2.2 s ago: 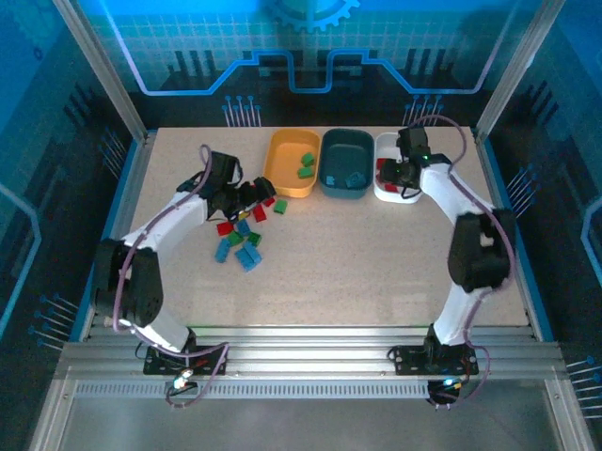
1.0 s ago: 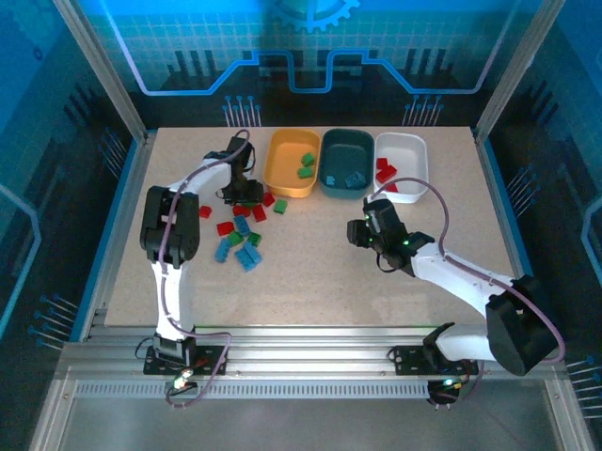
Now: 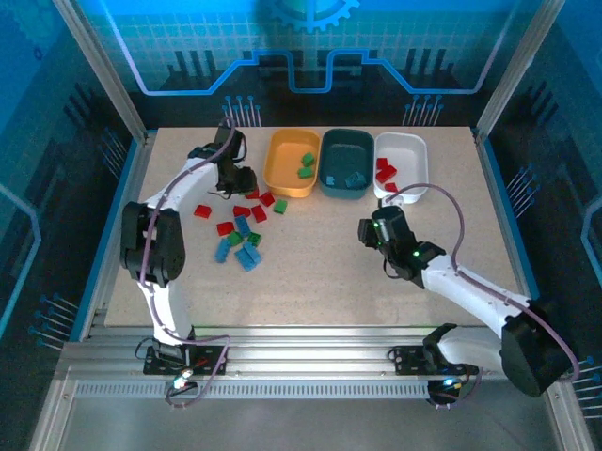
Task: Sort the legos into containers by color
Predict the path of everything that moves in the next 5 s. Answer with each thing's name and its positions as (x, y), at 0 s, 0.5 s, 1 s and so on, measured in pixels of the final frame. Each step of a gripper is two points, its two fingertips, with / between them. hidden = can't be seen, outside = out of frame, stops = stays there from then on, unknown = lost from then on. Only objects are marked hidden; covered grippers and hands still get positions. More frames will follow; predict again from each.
long blue lego brick: (223, 250) (223, 250) (223, 250) (223, 250) (223, 250) (223, 250) (235, 243) (288, 192) (346, 175) (343, 183) (343, 183)
robot's left gripper: (239, 189)/(250, 187) (287, 166)/(297, 164) (285, 165)/(306, 160) (232, 208)/(256, 200) (209, 255)/(230, 244) (214, 256)/(227, 251) (219, 252)/(225, 250) (291, 191)/(297, 190) (350, 169)/(356, 167) (337, 170)/(356, 166) (212, 230)/(235, 210)
robot's right gripper: (366, 222)/(385, 224) (397, 225)/(424, 239) (389, 228)/(416, 240) (385, 224)/(410, 236) (381, 224)/(406, 235) (381, 224)/(406, 235) (380, 226)/(404, 236) (379, 227)/(404, 237) (382, 224)/(407, 235) (387, 222)/(412, 234) (327, 234)/(350, 230)

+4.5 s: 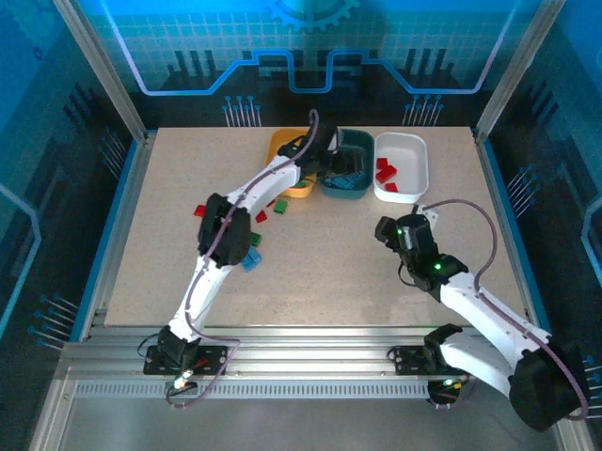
long blue lego brick: (252, 253) (250, 252) (248, 252) (245, 252) (247, 251) (261, 239) (323, 183) (337, 173) stops
long blue lego brick: (245, 260) (242, 260) (240, 260) (237, 259) (237, 259) (237, 259) (237, 259) (237, 260) (238, 260) (250, 251) (279, 228)
robot's left gripper: (338, 170)/(357, 166) (213, 228)/(236, 207) (189, 274)/(209, 250) (190, 280)/(210, 255) (192, 281)/(213, 256) (194, 280)/(214, 255) (215, 278)/(237, 258) (226, 268)/(252, 251) (227, 269)/(249, 256) (230, 262)/(244, 256) (236, 259)/(246, 256)
robot's right gripper: (386, 222)/(411, 234) (329, 234)/(352, 230) (248, 259)/(264, 249) (249, 258)/(256, 254) (253, 262)/(262, 256) (259, 261)/(265, 257) (319, 196)/(325, 195) (349, 175)/(360, 175) (350, 173)/(367, 174) (344, 233)/(359, 233) (354, 230)/(370, 231)

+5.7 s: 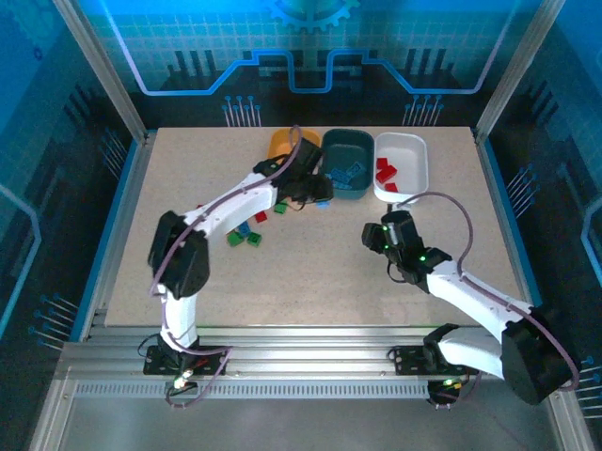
long blue lego brick: (321, 195) (338, 174) (342, 174) stops
green lego brick: (254, 240) (254, 240) (254, 240) (254, 240) (254, 240) (254, 240) (258, 240) (271, 236) hidden hidden (303, 177)
robot's left gripper: (318, 195)/(327, 193) (344, 168)/(353, 167) (331, 169)/(350, 165) (312, 159)/(339, 154) (209, 257)/(231, 242) (242, 245)/(259, 239) (246, 238)/(264, 233) (264, 238)/(273, 237) (285, 187)/(294, 185) (298, 162)/(308, 160) (269, 171)/(291, 162)
robot's right gripper: (369, 228)/(385, 232) (376, 230)/(392, 236) (376, 229)/(392, 235) (364, 233)/(381, 236) (328, 231)/(346, 228) (333, 232)/(352, 228) (338, 231)/(357, 229) (339, 232)/(358, 229) (344, 230)/(363, 229) (352, 226)/(371, 225) (352, 227)/(371, 227)

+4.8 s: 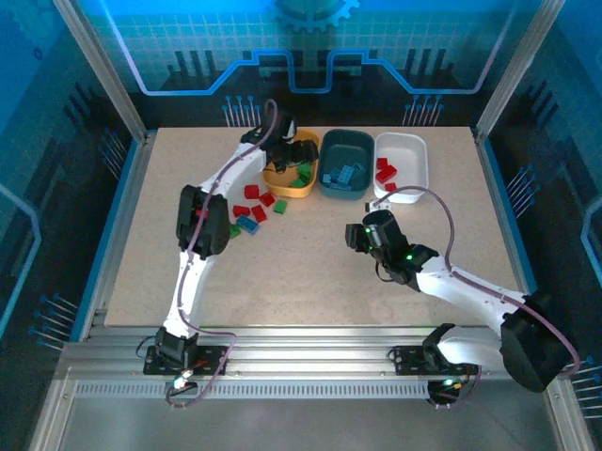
robot's left gripper: (291, 163)/(312, 156) (237, 226)/(259, 218) (224, 247)/(245, 237) (223, 245)/(244, 235) (226, 226)/(244, 217) (225, 222)/(244, 213) (235, 233)/(250, 228) (240, 235)/(255, 230) (238, 236)/(256, 231) (239, 235)/(252, 231) (237, 231)/(249, 227)

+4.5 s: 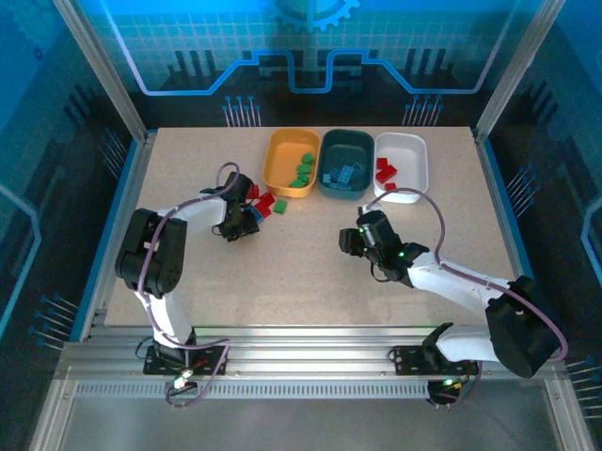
long blue lego brick: (253, 214) (253, 214) (253, 214) (253, 214) (253, 214) (253, 214) hidden hidden hidden hidden (344, 173)
robot's left gripper: (239, 235)/(252, 231) (237, 230)/(250, 226) (272, 180)/(283, 177) (287, 170)/(305, 163) (245, 170)/(271, 158) (190, 268)/(210, 244) (202, 272)/(220, 248) (202, 272)/(220, 248) (202, 271)/(220, 247) (225, 267)/(243, 246) (246, 267)/(266, 248)
robot's right gripper: (345, 234)/(364, 234) (345, 234)/(364, 234) (347, 231)/(366, 232) (354, 226)/(373, 227) (335, 224)/(357, 221) (252, 222)/(271, 211) (249, 223)/(265, 212) (249, 223)/(258, 216) (259, 238)/(267, 232) (316, 184)/(326, 183) (348, 168)/(361, 168)

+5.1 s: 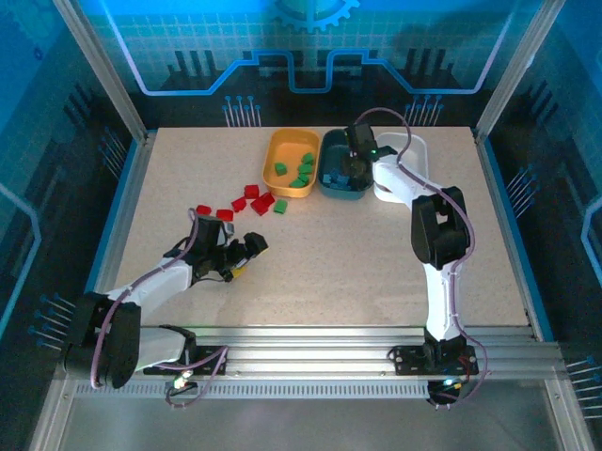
green lego brick: (280, 206) (280, 206) hidden hidden hidden hidden hidden (289, 174) stops
robot's left gripper: (246, 266)/(266, 248) (221, 254)/(240, 232) (212, 261)/(231, 238) (211, 261)/(229, 238) (211, 261)/(229, 238) (214, 261)/(232, 238) (221, 261)/(237, 237) (211, 234)/(228, 209) (185, 201)/(202, 182) (190, 227)/(206, 206) (197, 219)/(204, 211)
robot's right gripper: (347, 167)/(362, 167) (304, 185)/(329, 183) (273, 201)/(297, 202) (276, 210)/(297, 209) (281, 207)/(290, 207) (287, 204)/(297, 202) (301, 160)/(311, 159) (292, 169)/(312, 165) (317, 222)/(339, 217) (338, 235)/(360, 230) (337, 236)/(359, 231)

